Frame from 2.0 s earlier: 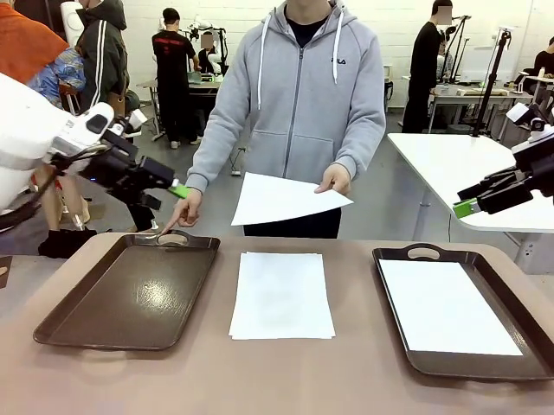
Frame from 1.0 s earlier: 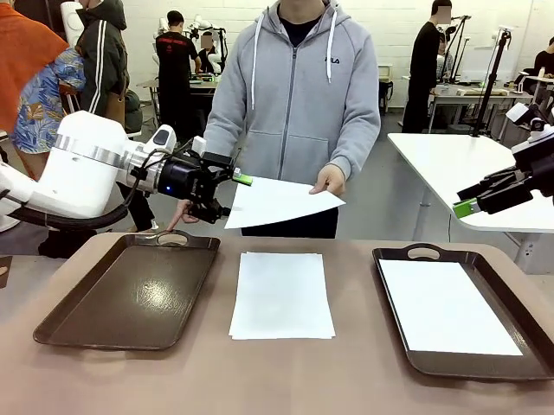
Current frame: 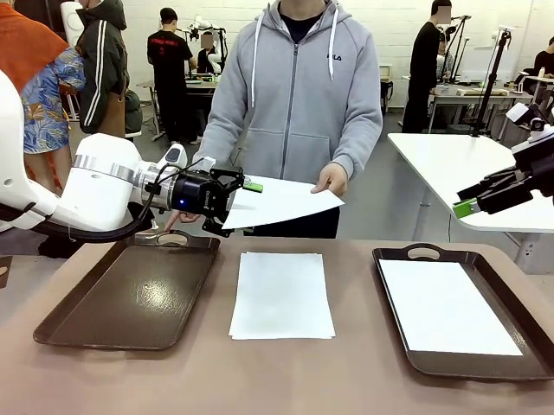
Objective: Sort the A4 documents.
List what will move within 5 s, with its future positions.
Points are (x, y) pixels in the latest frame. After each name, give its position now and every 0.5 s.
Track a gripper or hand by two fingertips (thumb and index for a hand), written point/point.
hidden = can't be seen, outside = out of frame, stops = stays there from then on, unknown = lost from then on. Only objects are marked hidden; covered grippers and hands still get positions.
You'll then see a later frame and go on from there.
white A4 sheet: (276, 201) (275, 200) (275, 199) (278, 206) (277, 218) (267, 227) (265, 228) (257, 238) (186, 253) (173, 263) (160, 272)
hand on the left: (190, 219)/(164, 232) (190, 219)/(165, 232) (190, 219)/(165, 232) (190, 219)/(165, 231) (190, 217)/(165, 228) (193, 215)/(170, 227) (195, 214)/(173, 227) (196, 213)/(174, 226) stops
hand on the right: (312, 192)/(325, 195) (311, 191)/(325, 194) (311, 190)/(325, 193) (313, 188)/(327, 192) (324, 191)/(326, 196) (317, 214)/(319, 219) (338, 235)/(345, 239) (340, 233)/(345, 237) (345, 233)/(351, 238) (342, 233)/(348, 237) (339, 233)/(345, 237)
robot's left gripper: (263, 191)/(256, 224) (259, 197)/(256, 211) (256, 198)/(256, 202) (257, 200)/(257, 201) (256, 199)/(256, 200) (256, 201)/(256, 202) (256, 201)/(256, 202) (243, 211)/(243, 212) (187, 223)/(187, 223) (161, 245)/(161, 246) (150, 251)/(150, 251)

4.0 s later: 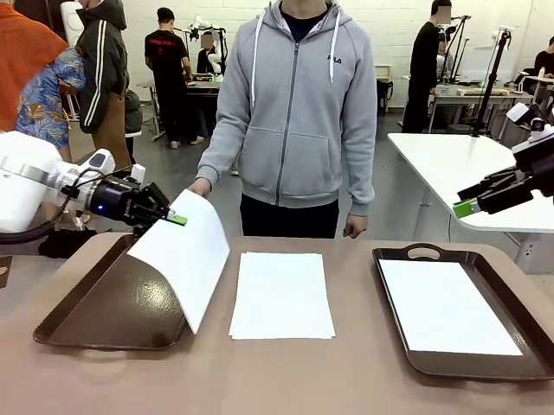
white A4 sheet: (186, 253) (173, 263) (160, 272) (150, 279) (149, 280) (145, 284) (145, 286) stops
hand on the left: (197, 208)/(173, 224) (196, 209)/(172, 224) (196, 209)/(171, 225) (195, 210)/(170, 225) (190, 211)/(165, 226) (190, 212)/(164, 226) (193, 196)/(174, 211) (236, 218)/(229, 222) (232, 224)/(227, 229) (232, 227)/(227, 233) (238, 225)/(232, 232)
hand on the right: (345, 233)/(351, 238) (342, 233)/(348, 237) (339, 233)/(345, 237) (337, 233)/(343, 237) (337, 233)/(344, 238) (337, 233)/(344, 238) (337, 233)/(344, 238) (334, 234)/(340, 238) (334, 234)/(340, 238) (331, 234)/(338, 238) (324, 234)/(332, 237)
robot's left gripper: (187, 223)/(187, 223) (161, 245)/(161, 246) (150, 251)/(150, 251) (136, 262)/(136, 262) (138, 260)/(136, 261) (133, 259)/(122, 265) (130, 251)/(108, 263) stops

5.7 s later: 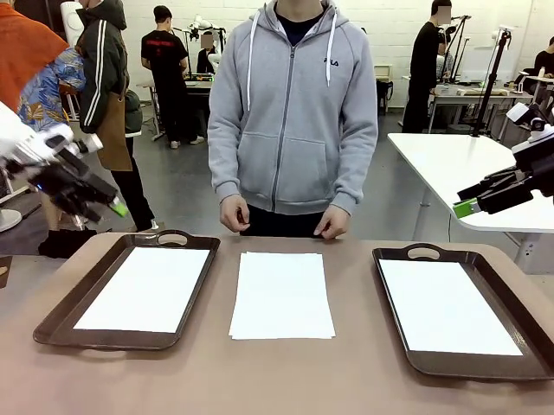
white A4 sheet: (282, 296) (282, 296) (282, 296) (281, 294) (280, 291) (287, 275) (298, 233) (296, 226) (291, 218) (287, 212) (286, 210)
hand on the left: (247, 222)/(240, 230) (252, 235)/(243, 242) (261, 250)/(238, 255) (251, 246)/(237, 252) (241, 242)/(235, 248) (246, 234)/(242, 241) (256, 212)/(250, 217) (250, 211)/(245, 215) (217, 212)/(214, 215) (180, 216)/(159, 232) (182, 217)/(161, 233)
hand on the right: (315, 233)/(325, 237) (317, 244)/(324, 247) (316, 252)/(325, 259) (312, 249)/(323, 258) (308, 246)/(320, 257) (311, 234)/(324, 249) (320, 212)/(333, 217) (322, 208)/(334, 212) (322, 203)/(334, 207) (321, 199)/(335, 203) (320, 198)/(334, 202)
robot's left gripper: (123, 213)/(100, 222) (68, 165)/(59, 169) (60, 166)/(52, 163) (56, 207)/(52, 190) (24, 211)/(33, 201) stops

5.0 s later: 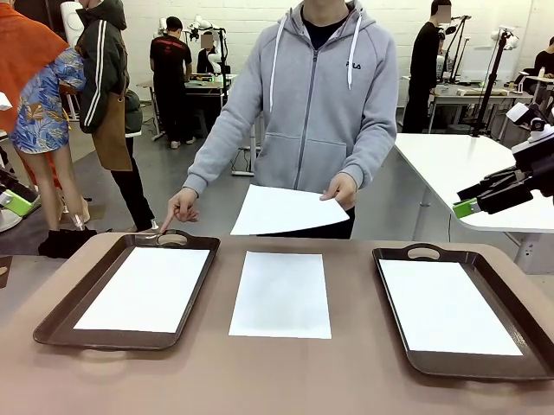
white A4 sheet: (286, 210) (283, 207) (281, 204) stops
hand on the right: (320, 198)/(334, 202) (318, 195)/(332, 199) (312, 192)/(327, 195) (311, 190)/(326, 193) stops
robot's left gripper: (27, 212)/(36, 202) (27, 212)/(36, 202) (27, 212)/(36, 202) (57, 199)/(61, 202) (117, 192)/(109, 217) (171, 189)/(163, 224) (207, 185)/(197, 220) (233, 180)/(224, 215) (247, 180)/(240, 215) (255, 177)/(251, 205) (256, 187)/(254, 197)

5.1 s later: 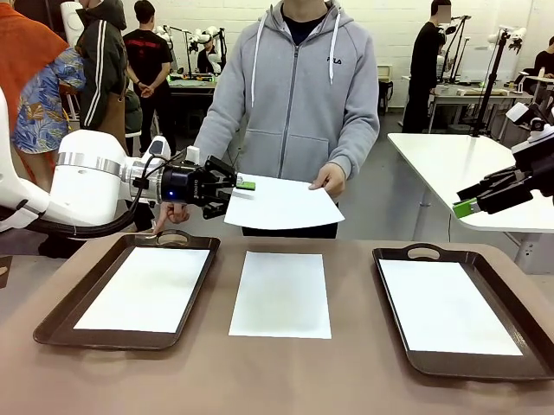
white A4 sheet: (281, 202) (282, 204) (279, 208) (277, 214) (267, 215) (250, 223) (227, 236) (202, 251) (178, 265) (159, 272) (146, 280)
hand on the right: (309, 188)/(324, 192) (309, 188)/(324, 192) (310, 187)/(321, 192) (313, 188)/(318, 195) (313, 194)/(320, 200) (331, 221)/(336, 225) (334, 229)/(339, 233) stops
robot's left gripper: (255, 189)/(254, 196) (254, 194)/(254, 195) (251, 194)/(251, 195) (252, 195)/(252, 195) (252, 195)/(252, 195) (245, 198)/(245, 198) (195, 212)/(195, 212) (170, 228)/(169, 228) (171, 241)/(171, 242) (140, 254)/(140, 255) (128, 262)/(128, 262)

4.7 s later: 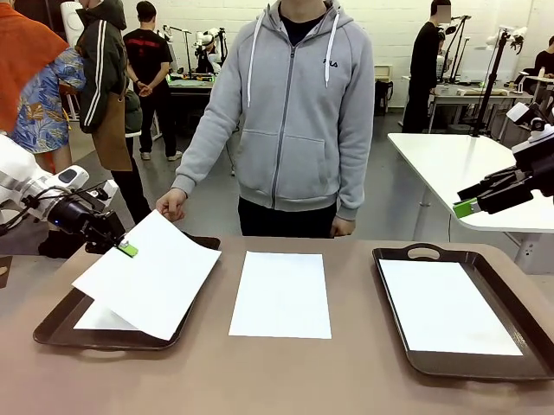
white A4 sheet: (151, 275) (143, 284) (138, 289) (141, 288) (143, 288) stops
hand on the left: (173, 213)/(153, 228) (173, 214)/(151, 229) (173, 214)/(151, 230) (174, 213)/(152, 230) (173, 212)/(153, 229) (193, 203)/(180, 208) (235, 212)/(229, 218) (234, 219)/(228, 225) (232, 226)/(226, 232) stops
robot's left gripper: (134, 256)/(134, 256) (126, 268)/(126, 268) (119, 278)/(119, 278) (117, 281)/(117, 281) (120, 282)/(120, 282) (128, 277)/(120, 280) (132, 272)/(111, 279) (130, 266)/(103, 276) stops

